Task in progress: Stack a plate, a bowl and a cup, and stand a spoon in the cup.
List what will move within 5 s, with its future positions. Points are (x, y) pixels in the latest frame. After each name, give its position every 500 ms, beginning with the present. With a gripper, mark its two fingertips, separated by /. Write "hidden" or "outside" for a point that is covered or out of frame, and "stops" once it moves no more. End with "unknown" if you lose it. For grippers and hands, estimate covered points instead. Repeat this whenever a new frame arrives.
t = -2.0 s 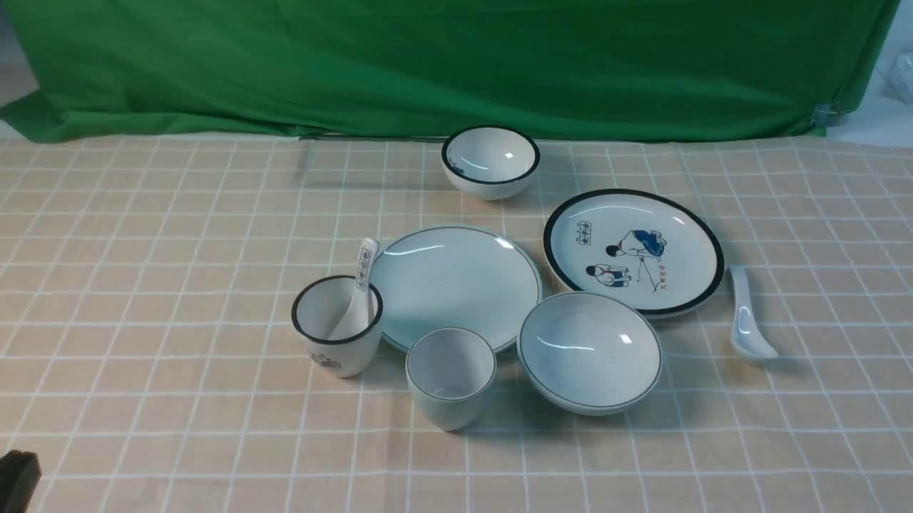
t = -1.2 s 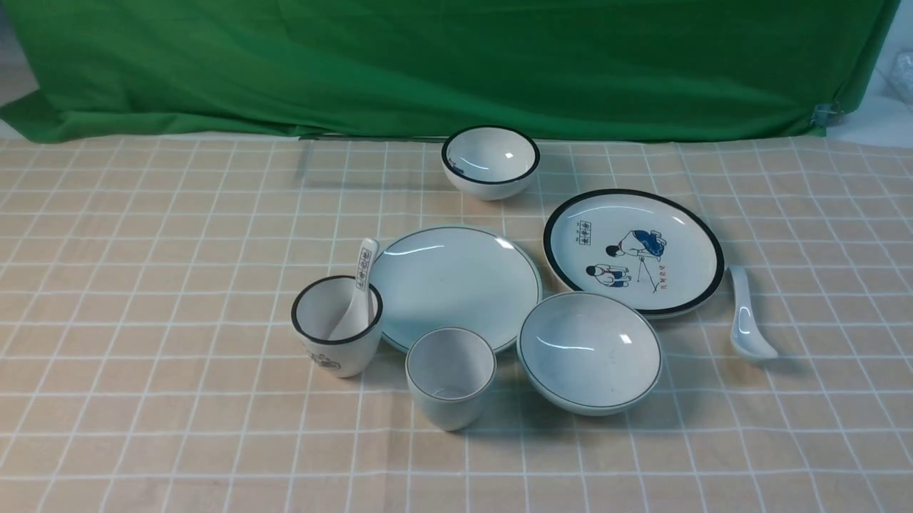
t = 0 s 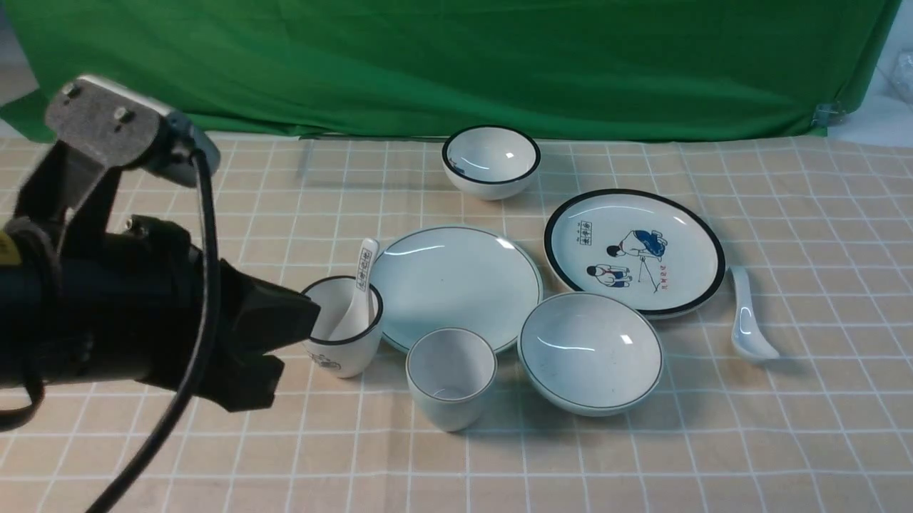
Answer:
pale bowl with thin rim: (589, 353) (589, 353) (589, 353) (589, 351) (565, 217) (502, 246) (464, 258) (455, 267) stops
robot's left gripper: (304, 316)/(304, 316) (303, 278)/(303, 278) (233, 291)/(234, 291) (228, 305)/(228, 306) (224, 306)/(224, 306) (223, 296)/(223, 297) (222, 296)/(222, 296) (223, 300)/(223, 300) (282, 338)/(283, 339) (475, 402)/(483, 415) (467, 391)/(483, 419)
robot's right gripper: outside (858, 375)/(865, 371) (625, 421)/(645, 372) (593, 419)/(599, 390) (549, 281)/(553, 273) (448, 291)/(451, 284) (440, 304)/(445, 293) (440, 323)/(450, 301) (472, 235)/(488, 209) (751, 305)/(763, 294) (788, 375)/(801, 362)

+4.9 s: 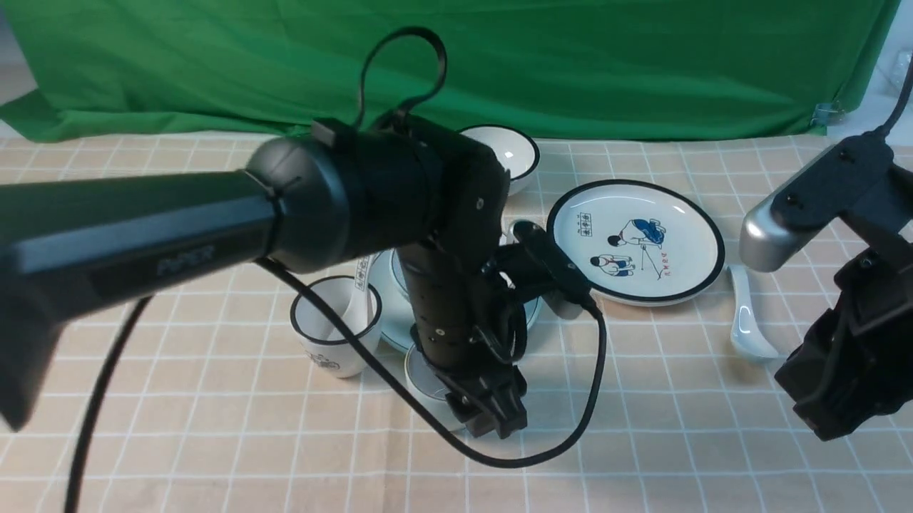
pale cup with thin rim: (448, 382) (464, 288) (465, 226) (460, 253) stops
plain pale ceramic spoon: (750, 315) (750, 315) (750, 315) (750, 315) (750, 315) (753, 314) (755, 313) (765, 316) (629, 211) (439, 157) (448, 200)
robot's left gripper: (466, 387)/(488, 424) (499, 341)/(501, 346) (485, 260)/(487, 263) (482, 275)/(487, 285) (476, 245)/(501, 276) (464, 149)/(464, 149) (334, 208)/(334, 208) (340, 216)/(340, 216) (337, 220)/(337, 220) (333, 214)/(333, 215) (334, 212)/(334, 212)
robot's right gripper: (789, 375)/(802, 361) (800, 380)/(815, 364) (803, 377)/(820, 360) (799, 374)/(818, 354) (779, 346)/(806, 325) (746, 307)/(789, 307) (721, 296)/(756, 296) (733, 300)/(748, 298) (602, 175)/(619, 171) (417, 124)/(435, 115) (430, 172)/(446, 166)

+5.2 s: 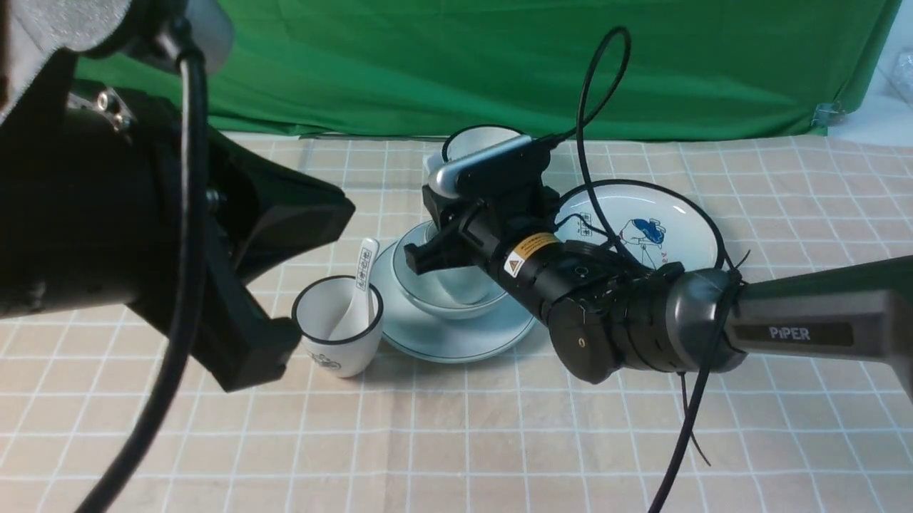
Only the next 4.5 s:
robot's left gripper: (332, 210)/(332, 210) (207, 221)/(207, 221) (190, 398)/(190, 398) (241, 506)/(241, 506) (241, 507)/(241, 507) (241, 508)/(241, 508) (177, 440)/(177, 440) (25, 458)/(25, 458) stops
robot's right gripper: (425, 191)/(449, 182) (485, 154)/(530, 135) (689, 359)/(693, 356) (769, 342)/(772, 340) outside outside outside outside stops

